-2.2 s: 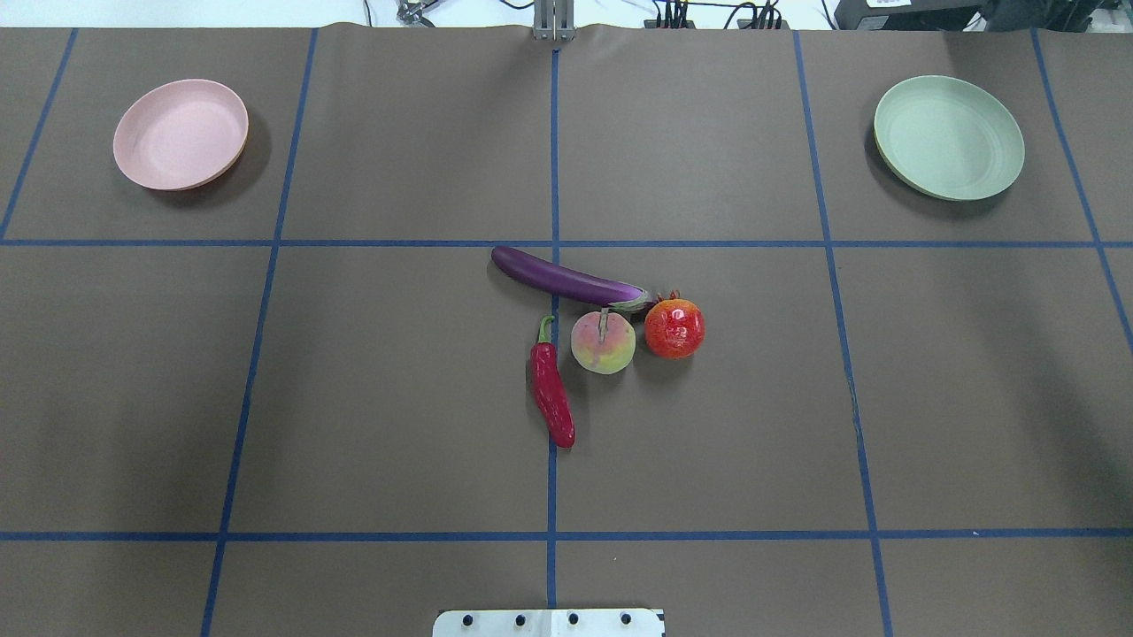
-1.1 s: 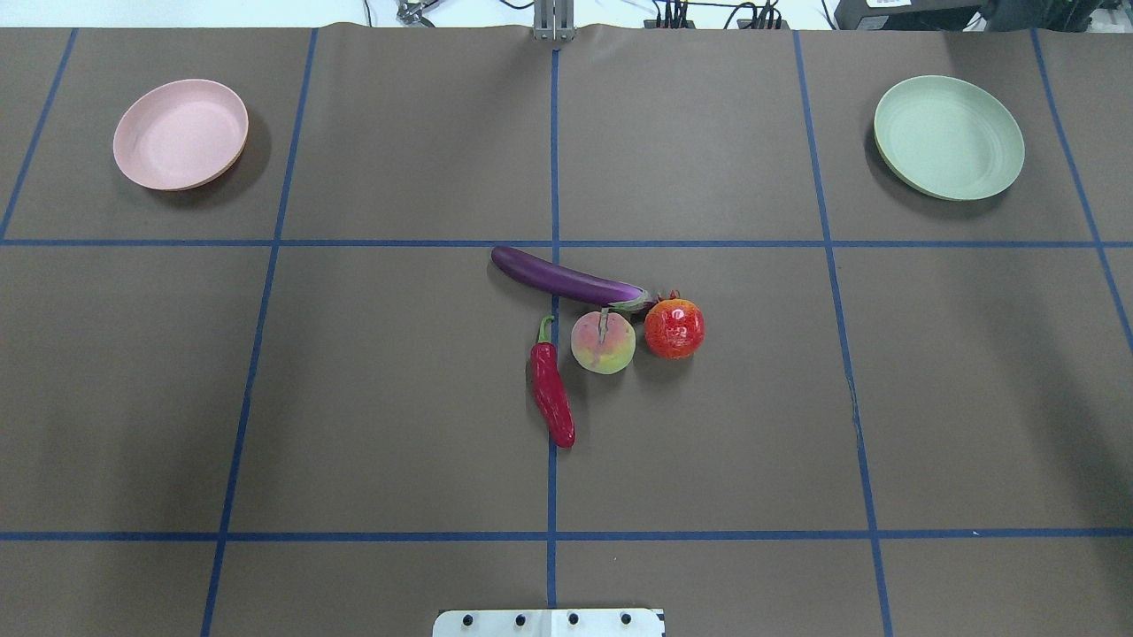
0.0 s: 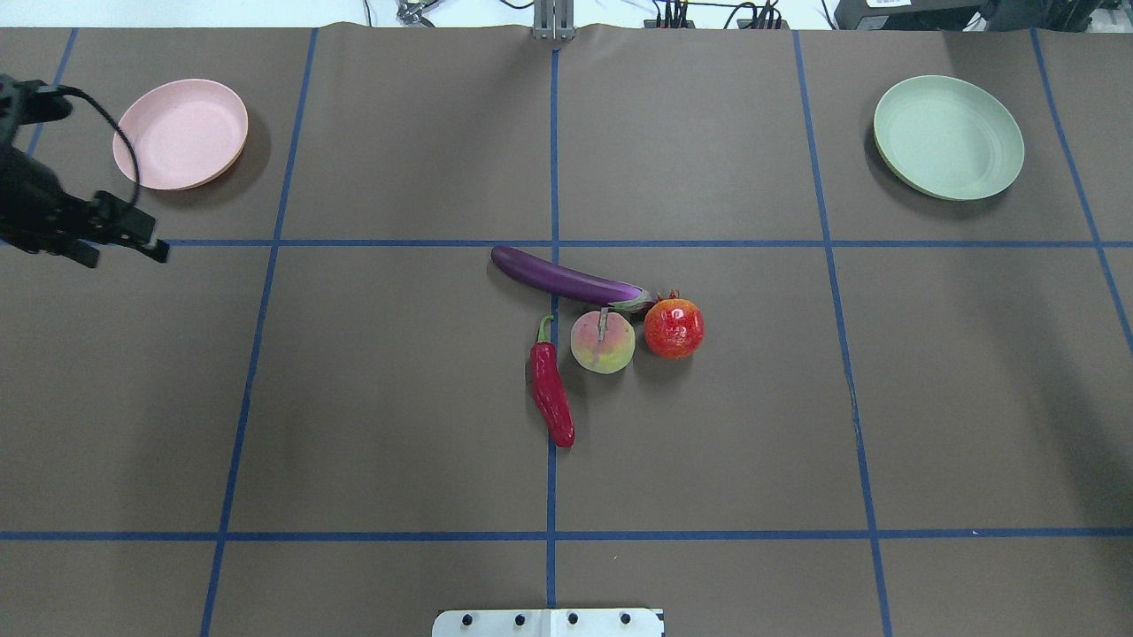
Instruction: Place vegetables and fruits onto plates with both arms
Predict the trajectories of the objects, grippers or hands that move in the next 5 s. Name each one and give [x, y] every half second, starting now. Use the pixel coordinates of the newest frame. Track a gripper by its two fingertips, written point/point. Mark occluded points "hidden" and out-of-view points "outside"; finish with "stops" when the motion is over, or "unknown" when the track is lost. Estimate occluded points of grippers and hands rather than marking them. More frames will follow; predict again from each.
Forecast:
red chili pepper: [551, 387] [551, 387] [551, 387] [551, 387] [551, 387] [550, 388] [546, 390] [435, 298] [325, 206] [237, 140] [183, 114]
robot's left gripper: [100, 262]/[165, 259] [328, 322]/[396, 324] [459, 365]/[527, 370] [487, 386]/[553, 393] [503, 381]/[568, 387] [514, 375]/[577, 380] [526, 374]/[564, 377] [442, 336]/[466, 336] [273, 212]/[298, 210] [221, 119]/[243, 115] [158, 101]/[181, 96]
robot's right gripper: outside [1131, 260]/outside [1113, 251]/outside [1050, 246]/[1104, 239] [1024, 257]/[1076, 249] [1015, 264]/[1067, 256] [1015, 265]/[1067, 258] [990, 245]/[1041, 237] [850, 232]/[910, 235] [738, 277]/[803, 284] [709, 312]/[775, 320]

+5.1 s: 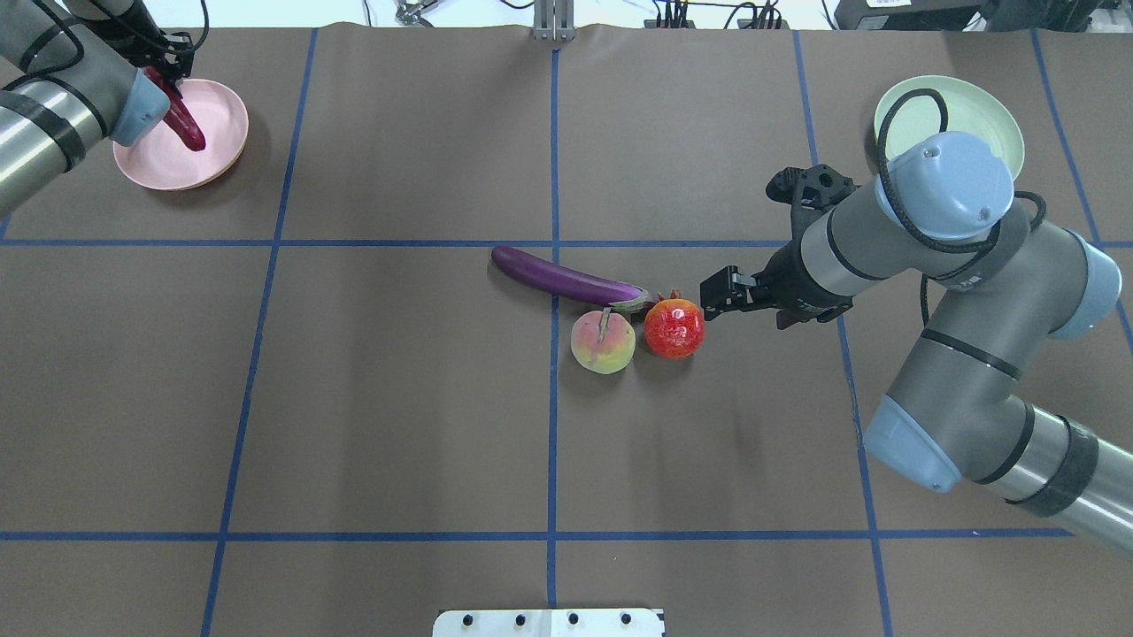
red pomegranate: [673, 327] [673, 327] [673, 327] [669, 329] [666, 328] [671, 313] [752, 225] [857, 129] [936, 99] [968, 110] [987, 119]
robot's left gripper: [156, 100]/[179, 96] [141, 88]/[201, 78] [162, 86]/[227, 76] [173, 89]/[238, 79] [177, 88]/[241, 77] [217, 101]/[280, 87] [365, 174]/[419, 141] [495, 257]/[540, 212] [522, 279]/[567, 234] [523, 296]/[563, 249] [527, 301]/[563, 255]
robot's right gripper: [708, 314]/[774, 322] [685, 326]/[751, 334] [649, 321]/[711, 334] [637, 315]/[697, 329] [642, 314]/[701, 329] [649, 304]/[695, 318] [719, 207]/[765, 225] [837, 113]/[885, 128] [928, 77]/[978, 87] [951, 98]/[1001, 107] [948, 89]/[1013, 97]

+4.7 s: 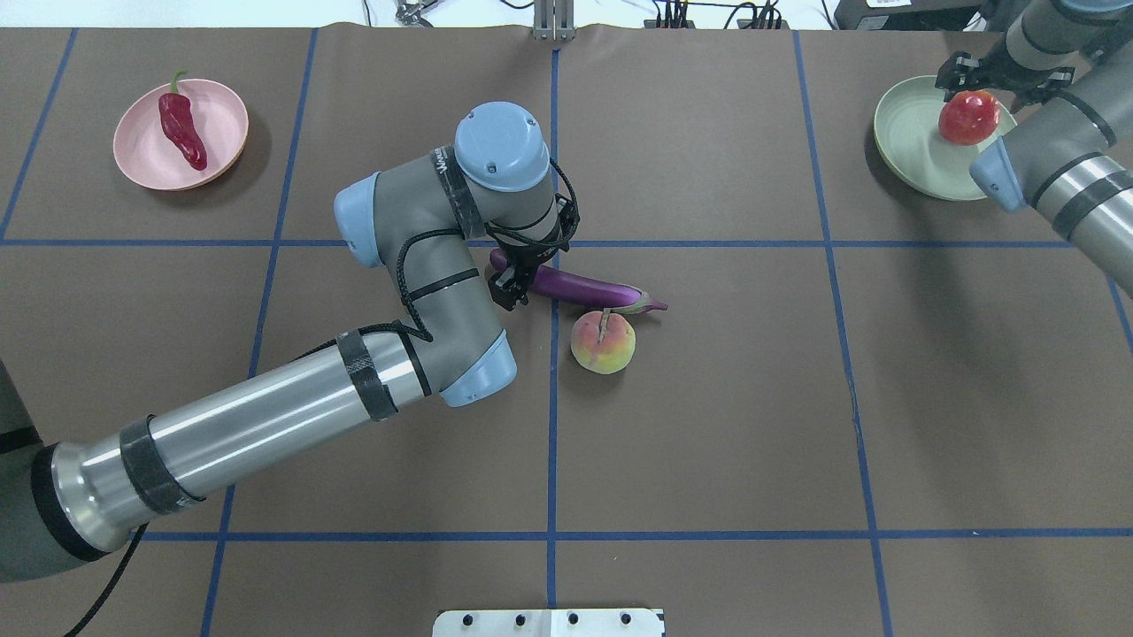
red pomegranate: [968, 117] [997, 120] [1000, 121] [1000, 122] hidden hidden hidden [1000, 122] stops
purple eggplant: [570, 283] [570, 283] [546, 233] [518, 177] [328, 126] [214, 116] [202, 113] [195, 111] stops
robot's left gripper: [523, 298]/[560, 250] [530, 301]/[565, 257] [542, 270]/[558, 249] [477, 176]/[495, 156] [310, 107]/[336, 97] [189, 96]/[215, 91] [176, 88]/[202, 83] [174, 90]/[221, 82] [190, 69]/[252, 54] [203, 69]/[264, 52] [218, 85]/[277, 67]
robot's right gripper: [950, 98]/[1007, 107] [947, 82]/[1012, 91] [939, 85]/[1002, 96] [894, 123]/[954, 143] [804, 188]/[862, 214] [749, 230]/[808, 258] [735, 248]/[794, 274] [720, 265]/[779, 290] [663, 322]/[723, 346] [603, 359]/[664, 388] [588, 361]/[648, 392]

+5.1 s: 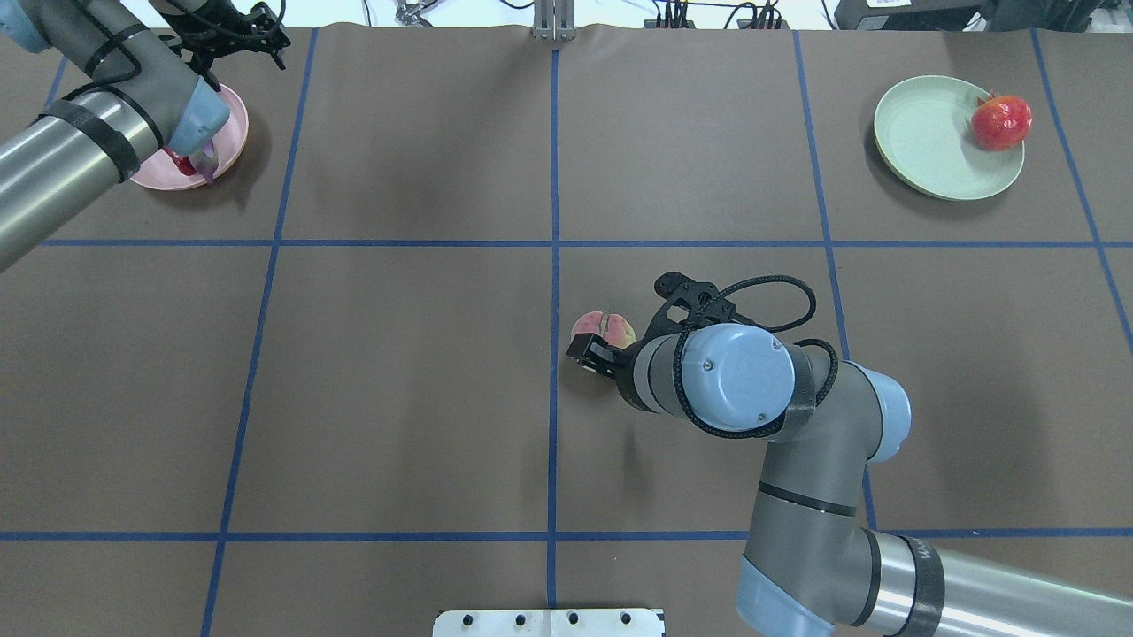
pink and green peach: [602, 341] [602, 341] [602, 341] [602, 341] [600, 337] [612, 302] [660, 246] [765, 164] [854, 126] [928, 130] [954, 132]
robot's left gripper: [220, 87]/[280, 68] [233, 94]/[291, 74] [234, 94]/[293, 74] [240, 96]/[299, 75] [240, 98]/[298, 77] [241, 99]/[299, 78] [249, 93]/[308, 71] [232, 114]/[292, 91] [188, 157]/[252, 136] [147, 173]/[221, 161] [78, 212]/[160, 206]
robot's right gripper: [587, 360]/[646, 391] [576, 350]/[635, 382] [578, 345]/[636, 376] [581, 338]/[638, 369] [577, 330]/[626, 358] [585, 304]/[629, 331] [624, 236]/[668, 265] [733, 146]/[780, 168] [858, 103]/[909, 114] [925, 115]/[975, 123] [931, 123]/[994, 134]

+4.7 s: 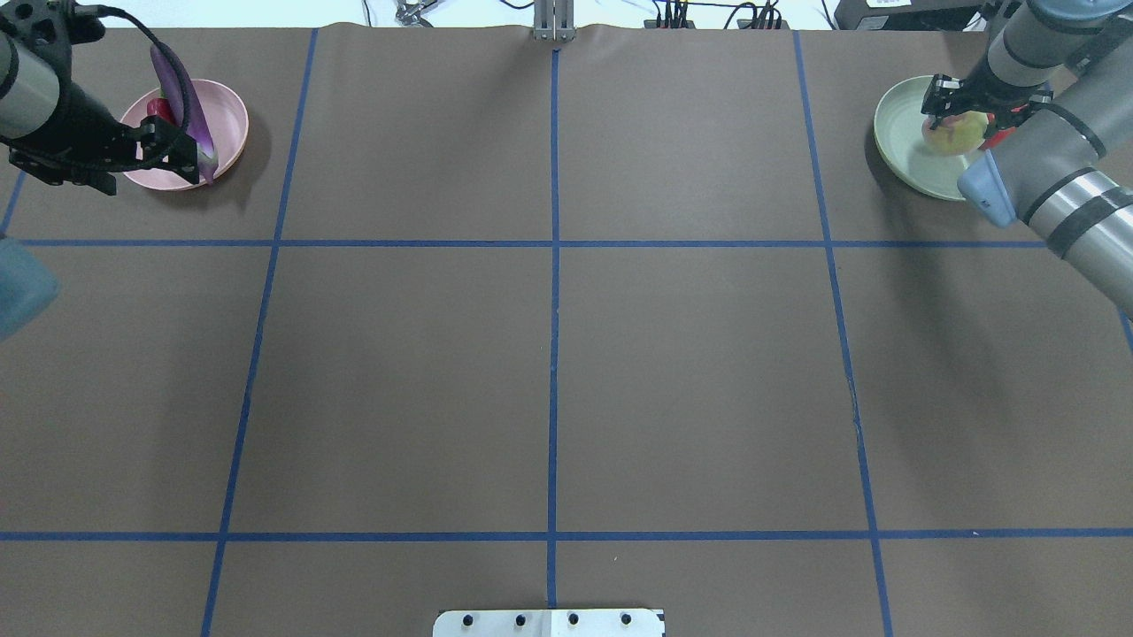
robot's left gripper: [120, 186]/[198, 176] [64, 224]/[146, 221] outside/[77, 276] outside outside outside outside outside outside outside outside
robot's right gripper: [932, 125]/[982, 133] [932, 110]/[995, 124] [1000, 119]/[1062, 142] [1101, 182]/outside outside outside outside outside outside stops

